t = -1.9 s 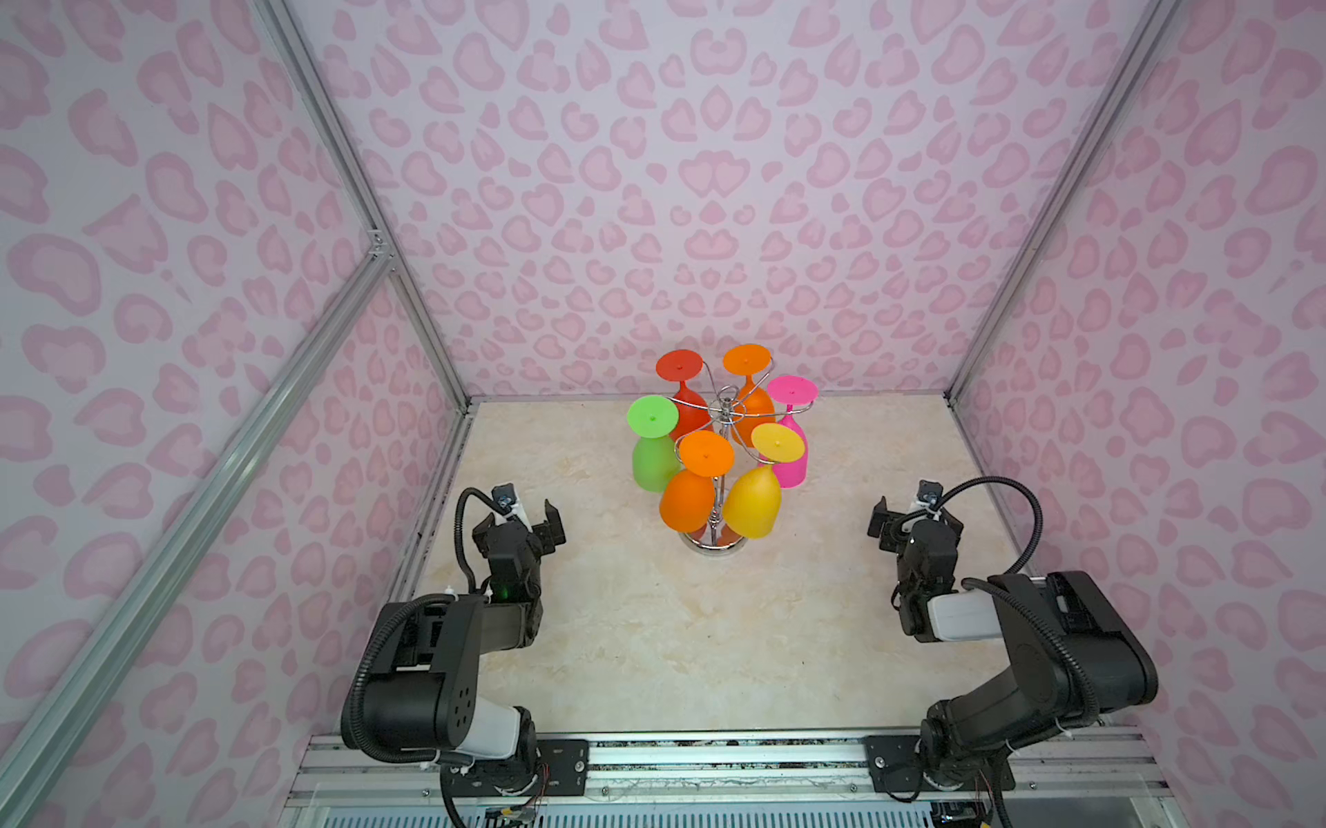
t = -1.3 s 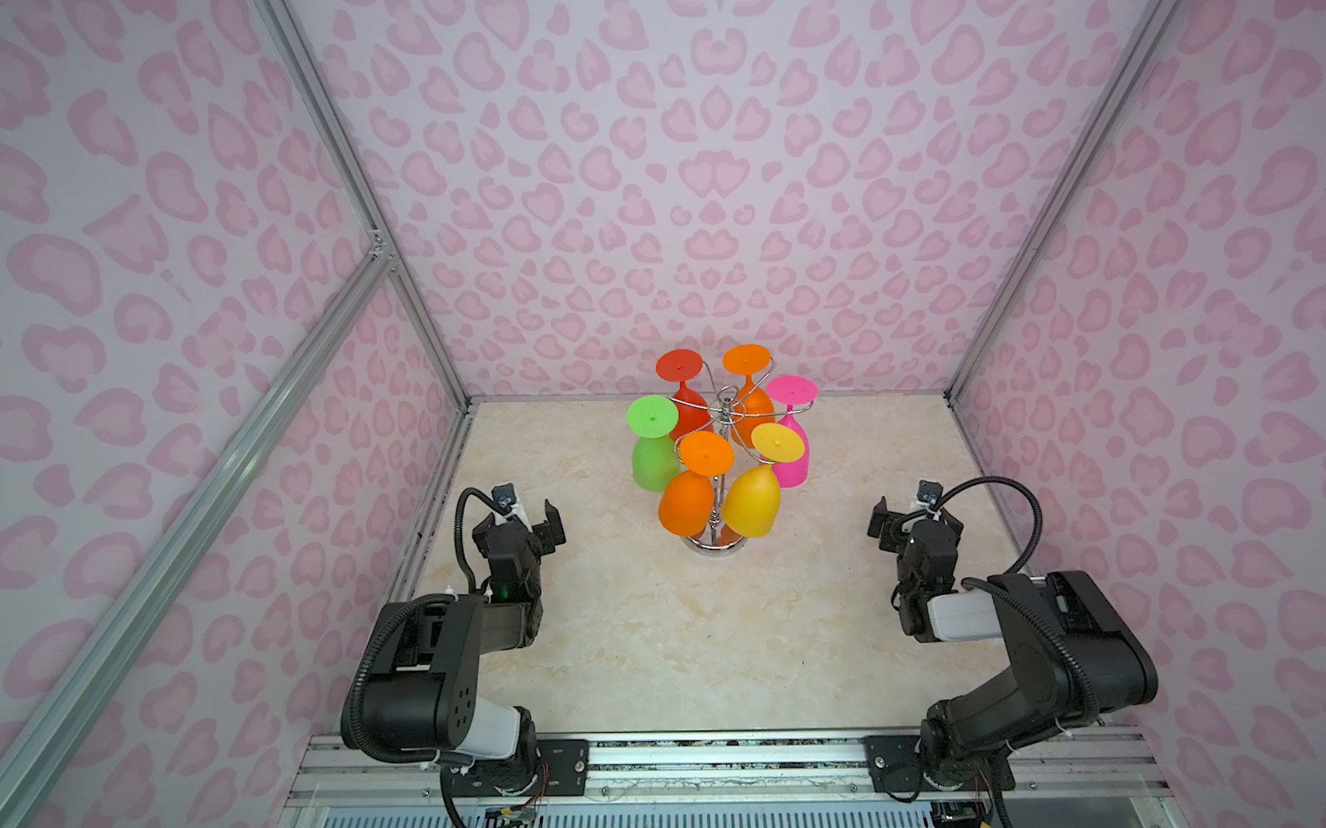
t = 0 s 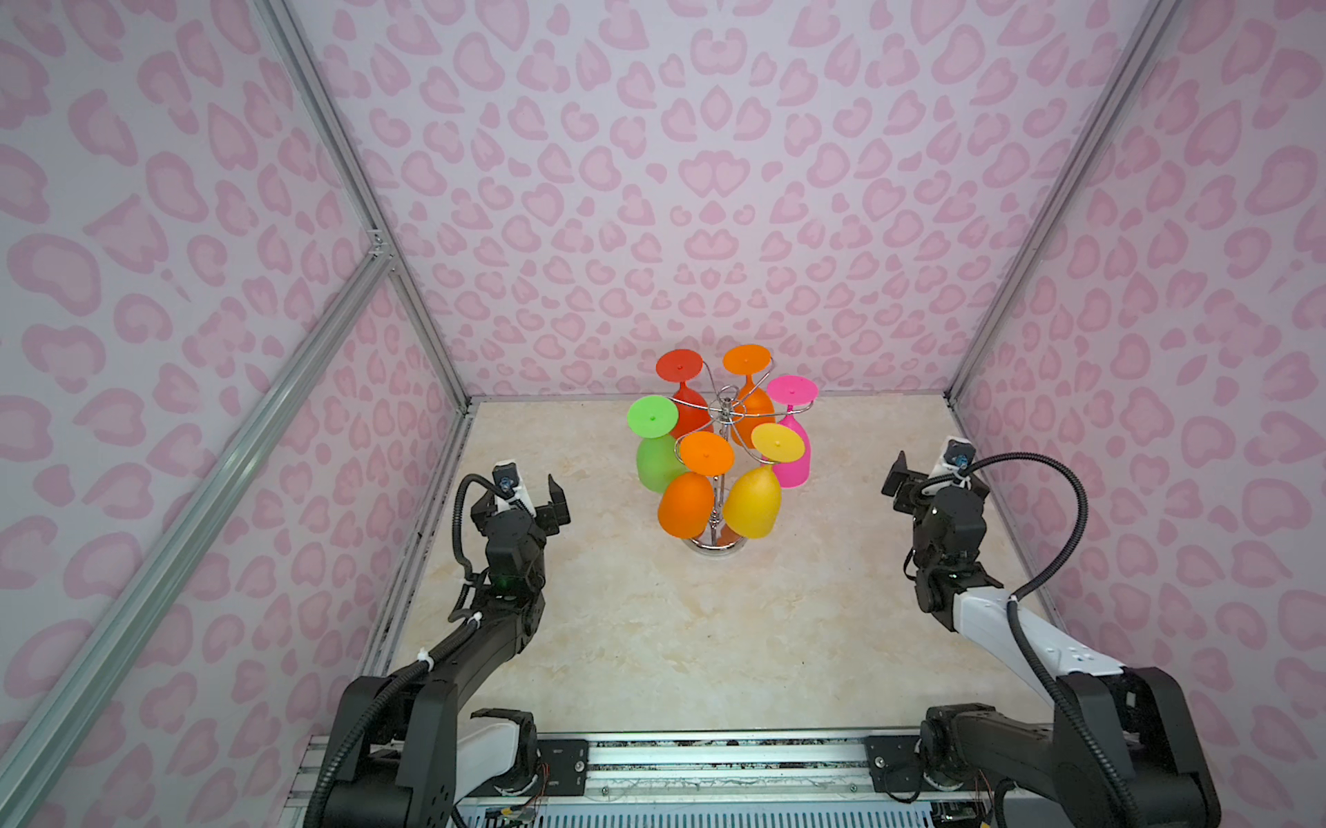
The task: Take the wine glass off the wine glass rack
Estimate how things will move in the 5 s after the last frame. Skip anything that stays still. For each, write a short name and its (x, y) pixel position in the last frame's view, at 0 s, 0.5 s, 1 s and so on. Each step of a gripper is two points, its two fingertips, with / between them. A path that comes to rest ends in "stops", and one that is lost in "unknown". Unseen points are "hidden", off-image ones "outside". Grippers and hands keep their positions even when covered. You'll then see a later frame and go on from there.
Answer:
orange wine glass: (752, 404) (752, 404) (752, 404) (752, 404) (752, 404) (755, 400) (758, 395) (760, 389) (763, 378) stops
robot's left gripper: (493, 489)/(549, 478) (511, 459)/(568, 450) (535, 457)/(590, 454) stops
robot's right gripper: (902, 455)/(960, 469) (879, 343)/(920, 352) (782, 338)/(806, 343) (752, 347)/(774, 352) (750, 345)/(772, 350) (745, 346)/(767, 351) (741, 350)/(758, 353) (753, 356)/(756, 357) (762, 351)/(762, 351) (775, 341)/(775, 341) (778, 343)/(778, 344)

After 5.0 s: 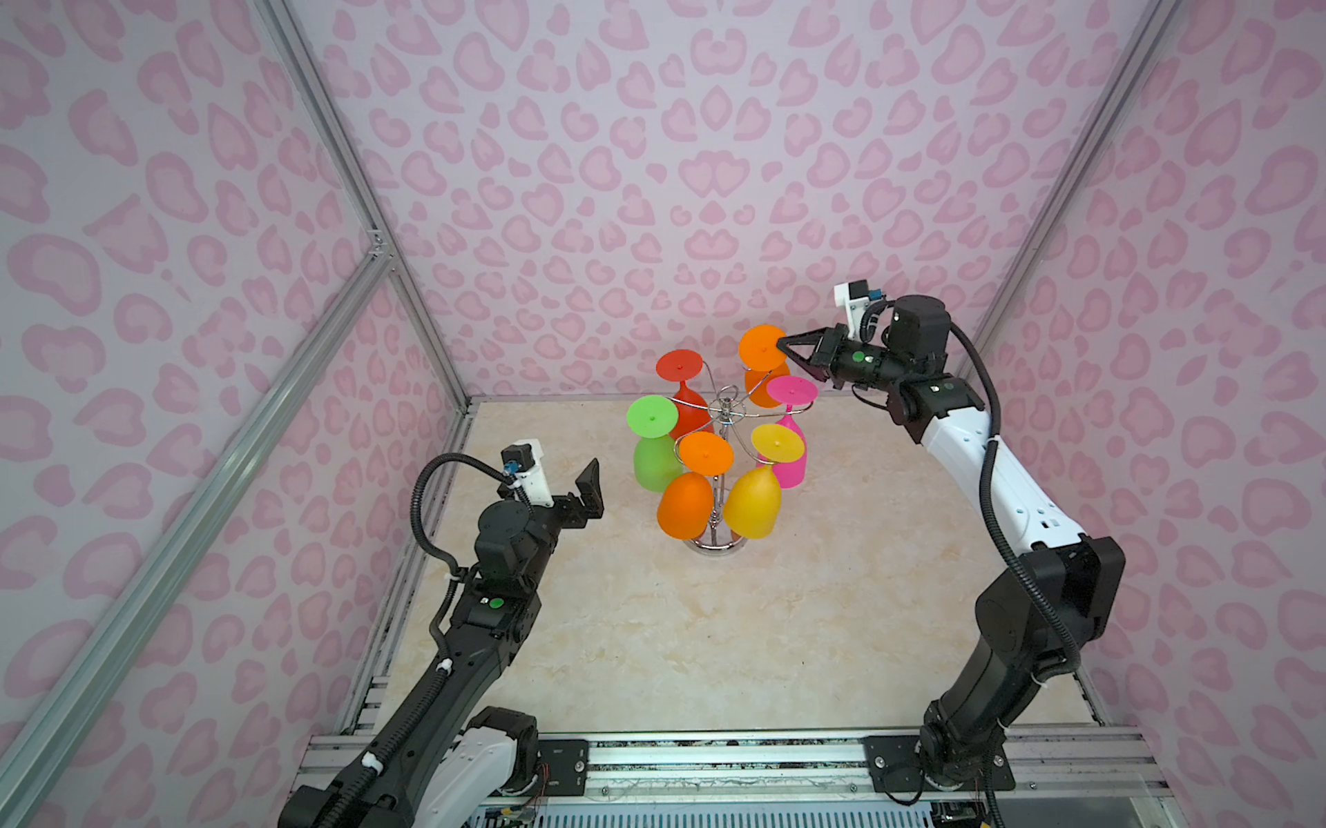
orange wine glass: (765, 368) (756, 385) (742, 377) (738, 371) (748, 345) (814, 311) (790, 297) (723, 329) (699, 345) (688, 357) (688, 371)
robot's left gripper: (541, 463)/(596, 462) (541, 464)/(596, 462) (542, 464)/(596, 462) (543, 464)/(597, 462) (541, 464)/(596, 462) (538, 450)/(593, 451) (597, 393)/(639, 413) (643, 374)/(664, 406) (655, 368)/(666, 400) (659, 382)/(662, 396) (661, 403)/(661, 405)
robot's right gripper: (777, 343)/(777, 344) (766, 359)/(766, 359) (746, 349)/(746, 349) (746, 345)/(746, 345) (759, 319)/(760, 319) (827, 295)/(827, 295) (851, 282)/(851, 283) (785, 327)/(785, 327) (770, 337)/(769, 338) (772, 327)/(772, 328) (795, 319)/(776, 327)

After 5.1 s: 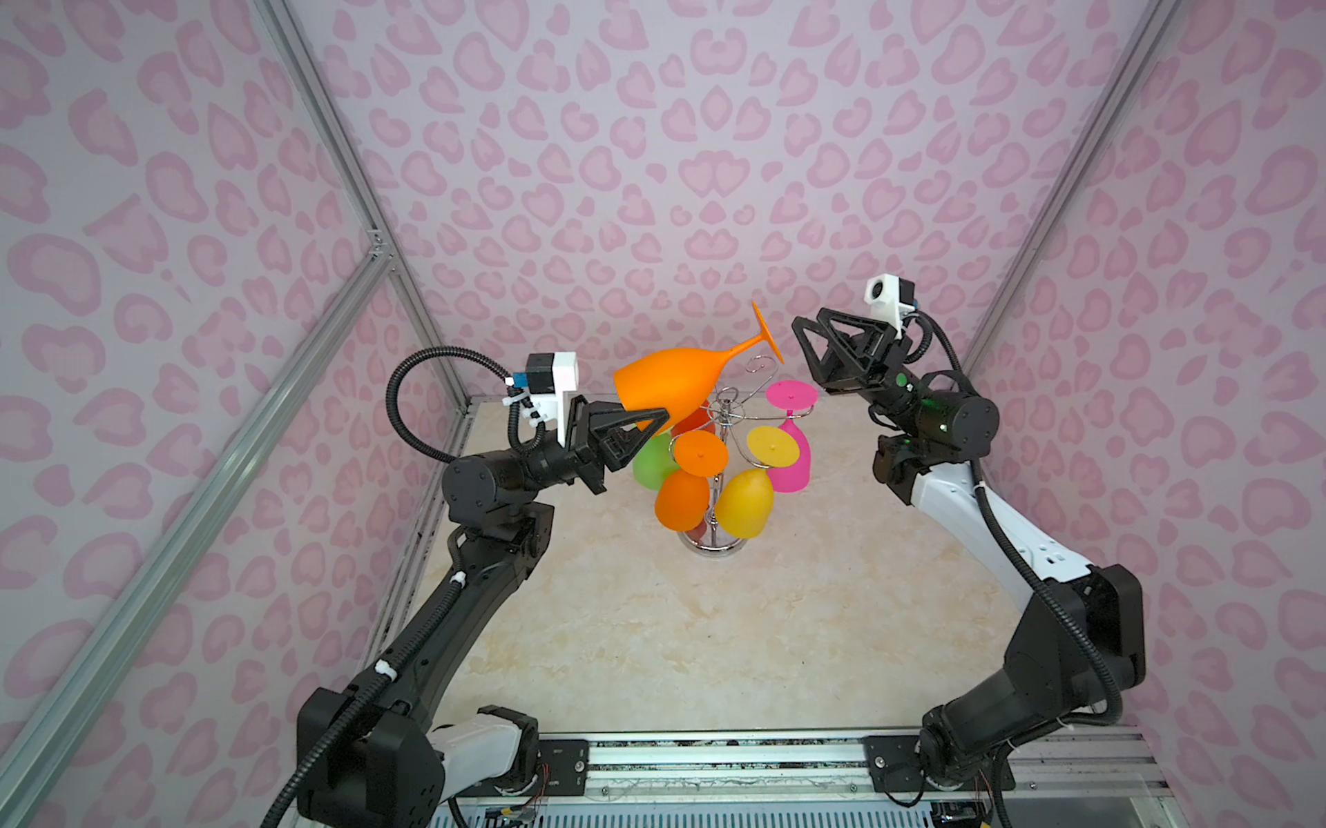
orange wine glass: (688, 375) (754, 453) (783, 573) (740, 593) (723, 602) (712, 609) stops
robot's left gripper: (666, 411)/(666, 413) (730, 487)/(730, 490) (766, 596)/(767, 599) (731, 615)/(732, 618) (715, 630)/(716, 632) (713, 633)/(714, 636) (710, 611)/(722, 647) (693, 533)/(725, 601) (605, 459)/(669, 498) (600, 453)/(666, 486) (596, 457)/(662, 490)
robot's right gripper: (819, 313)/(797, 321) (884, 335)/(891, 344) (906, 379)/(923, 392) (901, 389)/(920, 403) (898, 394)/(917, 408) (898, 398)/(916, 412) (897, 399)/(915, 414) (869, 399)/(885, 411) (827, 394)/(841, 404) (800, 382)/(813, 390) (794, 383)/(802, 388)

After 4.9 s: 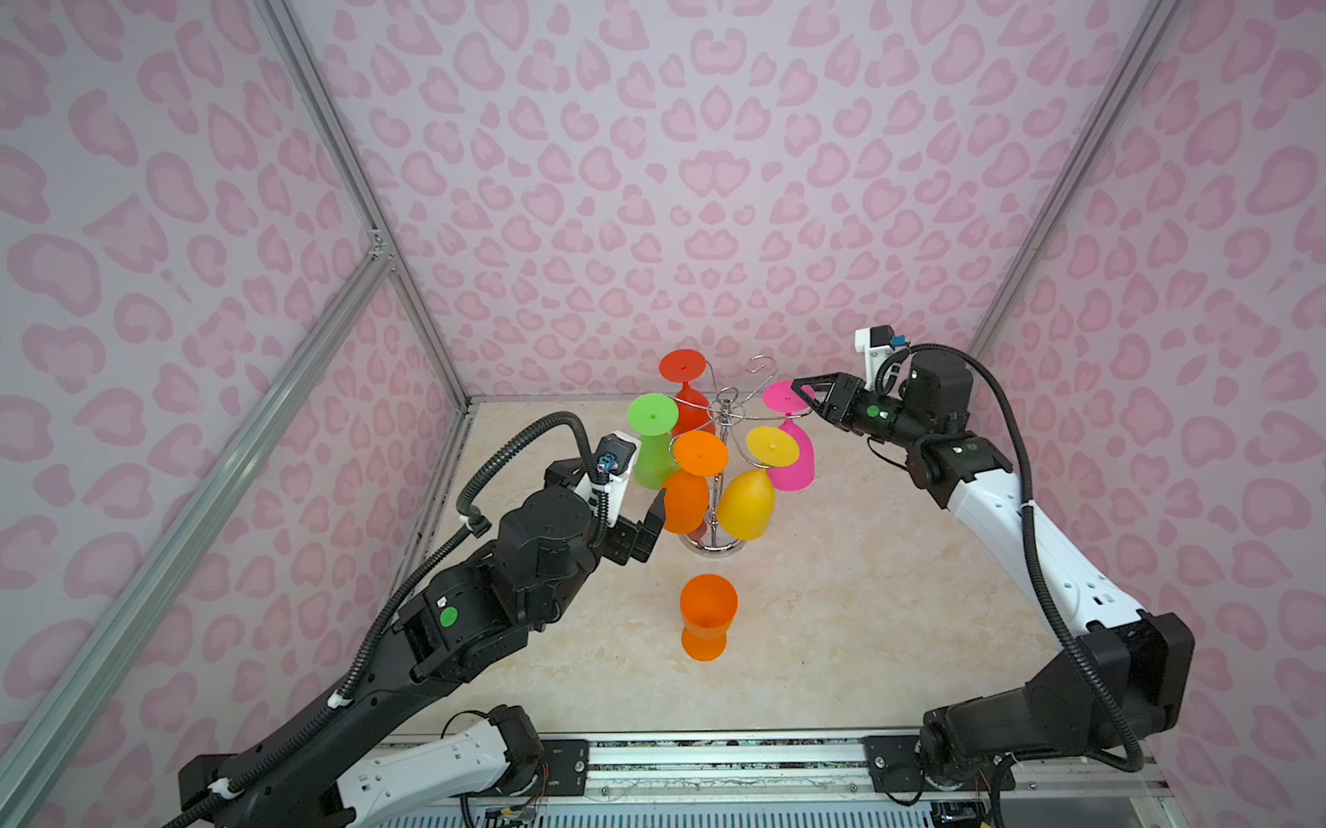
pink wine glass: (789, 441) (791, 435) (797, 424) (800, 418) (801, 419) (802, 420) (789, 418) (780, 408) (803, 388) (854, 365) (820, 347)
robot's left gripper: (596, 457)/(662, 490) (598, 458)/(663, 491) (598, 459)/(663, 492) (599, 461)/(663, 494) (601, 462)/(665, 495) (604, 462)/(667, 496) (605, 462)/(668, 496) (606, 465)/(668, 498) (610, 467)/(671, 501) (640, 440)/(700, 474) (687, 385)/(719, 408)
robot's right gripper: (793, 384)/(802, 390) (796, 384)/(800, 386) (800, 380)/(800, 380) (813, 378)/(813, 379) (815, 375)/(815, 375) (815, 383)/(815, 384) (801, 386)/(801, 386) (790, 372)/(790, 372) (813, 354)/(813, 355) (880, 335)/(880, 335) (888, 306)/(888, 306)

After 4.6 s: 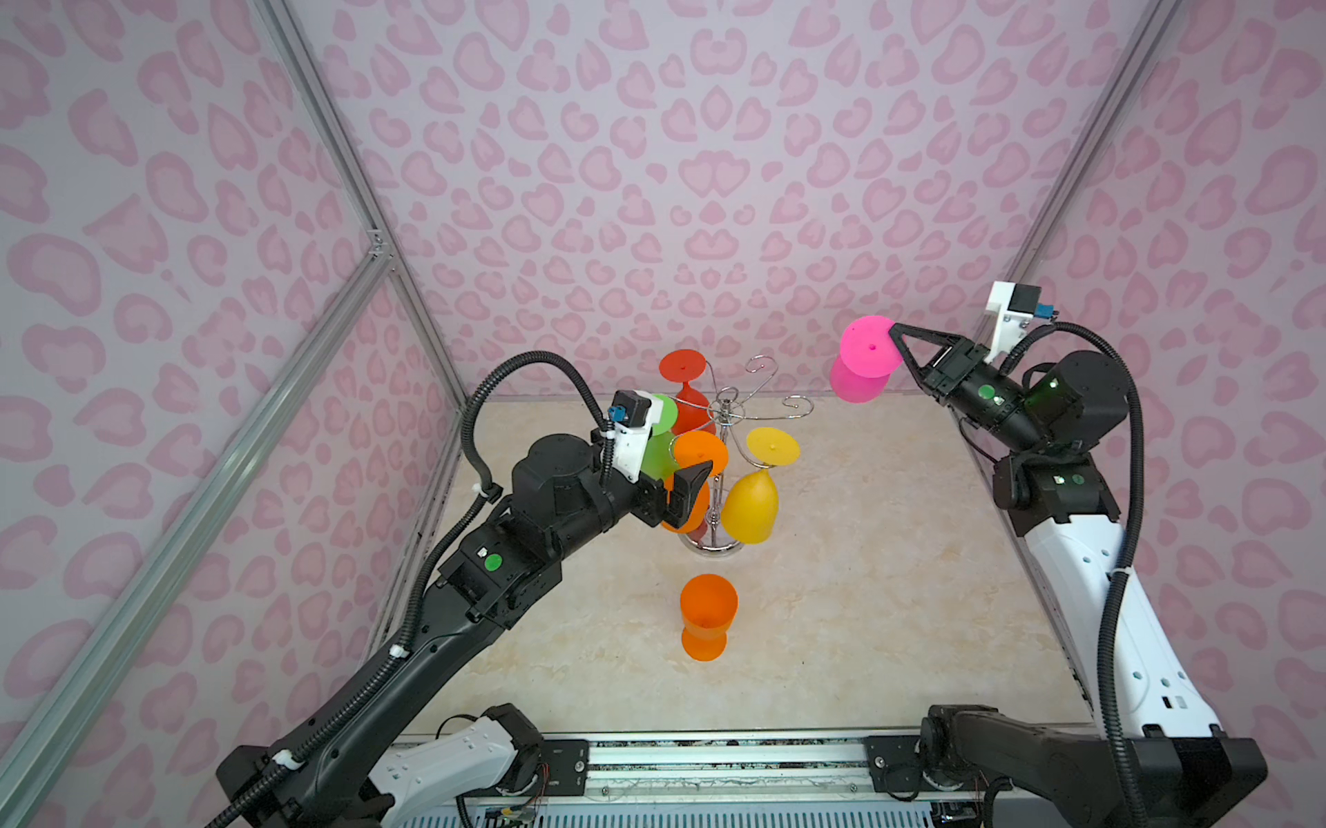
pink wine glass: (864, 360) (809, 344) (755, 338) (730, 343) (720, 348) (721, 358) (723, 368) (762, 422) (787, 486) (796, 552) (793, 582)
robot's left gripper: (652, 430)/(709, 463) (687, 377)/(714, 398) (681, 360)/(693, 380) (684, 358)/(687, 373) (684, 366)/(684, 372) (685, 376)/(684, 378) (689, 387)/(689, 389) (738, 439)/(739, 442) (782, 518)/(784, 521) (797, 573)/(799, 577) (800, 599)/(801, 602)
robot's right gripper: (893, 328)/(893, 329) (872, 305)/(871, 305) (834, 310)/(833, 310) (806, 311)/(805, 311) (802, 305)/(801, 305) (802, 299)/(794, 302) (859, 295)/(837, 301) (886, 313)/(879, 320) (924, 367)/(929, 377) (925, 379)/(929, 390) (925, 390)/(929, 401)

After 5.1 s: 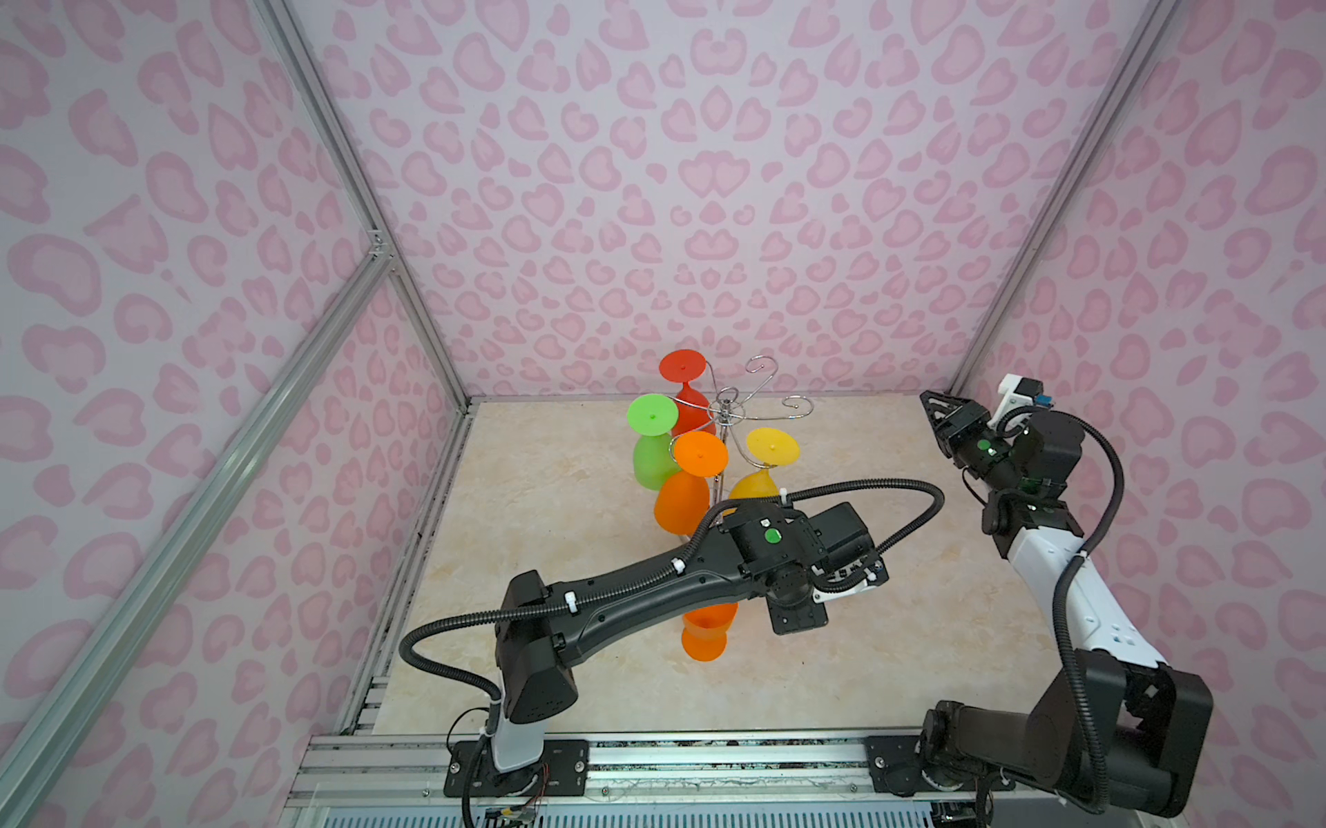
yellow wine glass: (754, 491) (754, 491) (754, 491) (754, 491) (754, 491) (754, 491) (754, 491) (757, 490) (760, 479) (759, 464) (761, 465)
robot's left gripper: (799, 601)/(800, 604) (785, 612)/(786, 615) (780, 617)/(781, 623) (784, 587)/(795, 633) (776, 505)/(801, 562) (624, 420)/(686, 457) (582, 413)/(650, 438) (591, 413)/(658, 438) stops
robot's right gripper: (924, 393)/(928, 404) (926, 398)/(929, 409) (926, 400)/(929, 411) (928, 397)/(931, 408) (895, 383)/(899, 392) (822, 410)/(827, 416) (797, 427)/(802, 433) (789, 440)/(793, 446) stops

